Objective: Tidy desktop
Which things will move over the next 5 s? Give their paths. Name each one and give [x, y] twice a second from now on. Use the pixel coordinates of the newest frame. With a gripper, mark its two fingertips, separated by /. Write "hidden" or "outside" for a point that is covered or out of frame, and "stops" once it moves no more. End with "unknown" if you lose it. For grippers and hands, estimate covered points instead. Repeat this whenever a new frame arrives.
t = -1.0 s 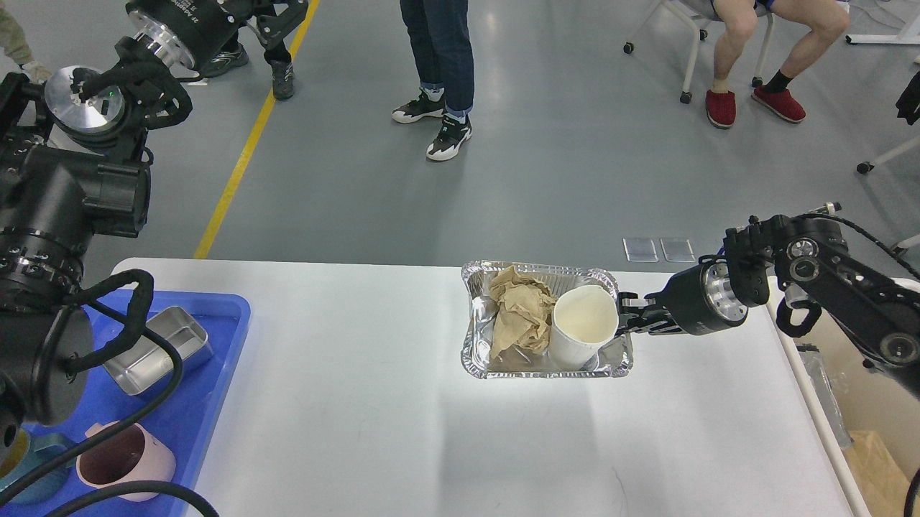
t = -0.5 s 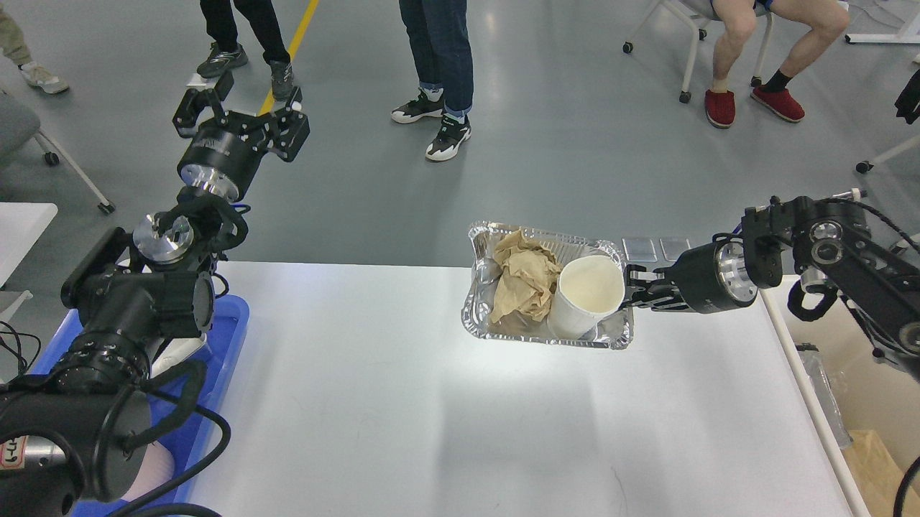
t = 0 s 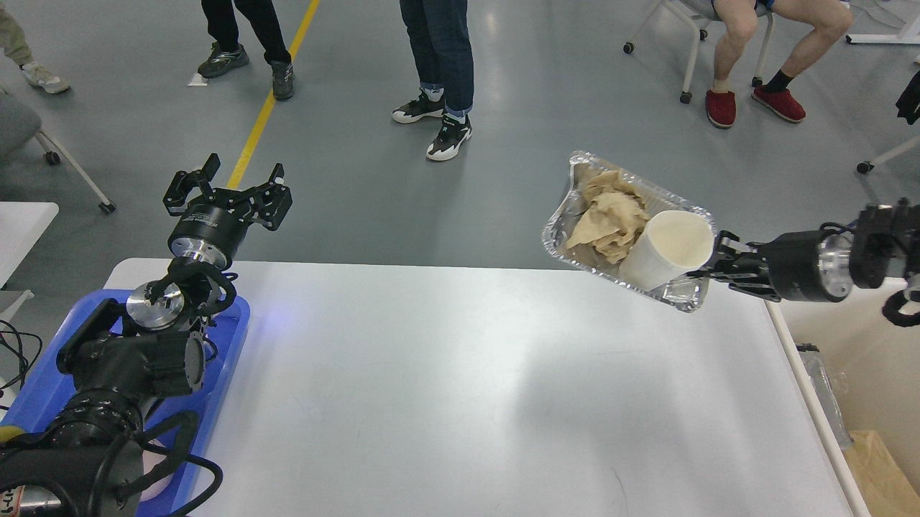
aluminum foil tray: [627, 233] [759, 211] [850, 261] [911, 344] [908, 367] [905, 388] [867, 433] [857, 446] stops
crumpled brown paper: [607, 217] [749, 195] [840, 247] [903, 332] [901, 355] [898, 375] hidden hidden hidden hidden hidden
white paper cup: [667, 248] [795, 235] [868, 285] [916, 365] [914, 387] [912, 405] hidden hidden hidden hidden hidden
robot's left gripper: [226, 155]/[283, 165] [194, 144]/[254, 159] [174, 142]/[235, 163] [158, 138]/[221, 160] [138, 133]/[203, 156] [138, 134]/[203, 156] [138, 133]/[203, 156] [111, 114]/[179, 139] [97, 77]/[169, 104] [149, 115]/[215, 136] [255, 140]/[314, 159]
robot's right gripper: [680, 263]/[680, 263] [814, 261]/[814, 261] [896, 329]/[896, 329] outside outside outside outside outside [861, 37]/[803, 103] [735, 109]/[669, 134] [670, 164]/[609, 173]

